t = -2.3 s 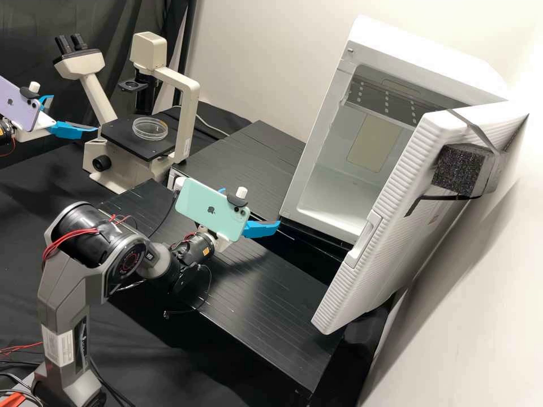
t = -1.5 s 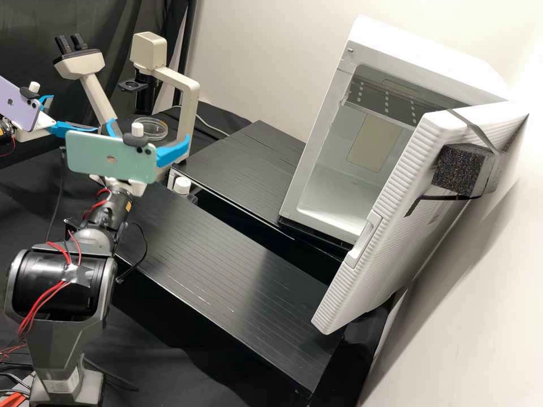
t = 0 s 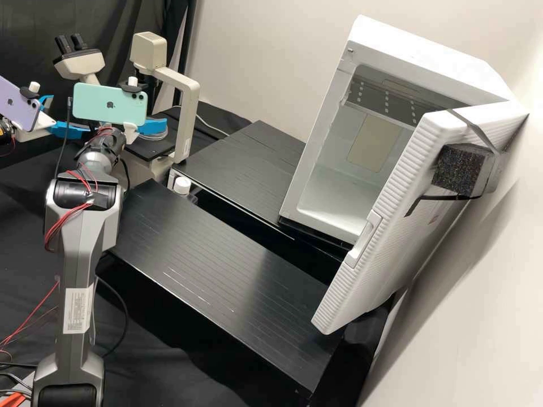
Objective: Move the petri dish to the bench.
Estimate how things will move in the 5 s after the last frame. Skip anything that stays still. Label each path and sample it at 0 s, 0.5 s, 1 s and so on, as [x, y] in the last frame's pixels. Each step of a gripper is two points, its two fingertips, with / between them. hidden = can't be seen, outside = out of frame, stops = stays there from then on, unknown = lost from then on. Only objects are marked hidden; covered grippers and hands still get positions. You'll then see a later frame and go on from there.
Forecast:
clear petri dish: [150, 129] [150, 129] [150, 129] [150, 129] [150, 129] [150, 129] [150, 129] [147, 127] [142, 125] [137, 124] [142, 126]
robot's right gripper: [168, 121]/[95, 106] [168, 128]/[99, 113] [177, 127]/[111, 105] [165, 135]/[99, 116] [169, 142]/[105, 122] [171, 145]/[109, 128] [158, 144]/[121, 133] [155, 143]/[117, 132] stops

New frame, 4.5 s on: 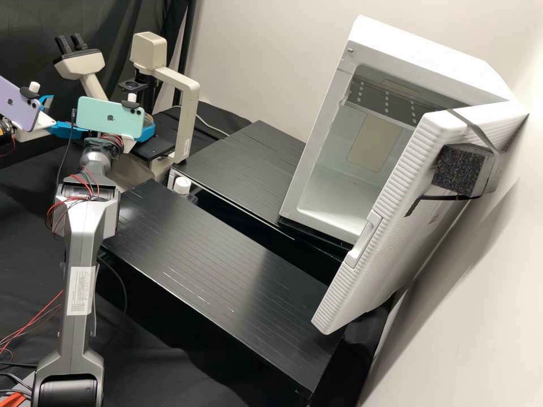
clear petri dish: [137, 124] [142, 126] [154, 132] [167, 128] [179, 117] [197, 156] [208, 203] [197, 236] [217, 250] stops
robot's right gripper: [151, 141]/[112, 132] [152, 142]/[113, 132] [179, 141]/[141, 127] [177, 138]/[138, 125] [191, 126]/[147, 113] [206, 159]/[160, 143] [229, 220]/[185, 197] [211, 247]/[166, 227] [236, 264]/[196, 240] [244, 275]/[178, 234] [242, 270]/[176, 230]

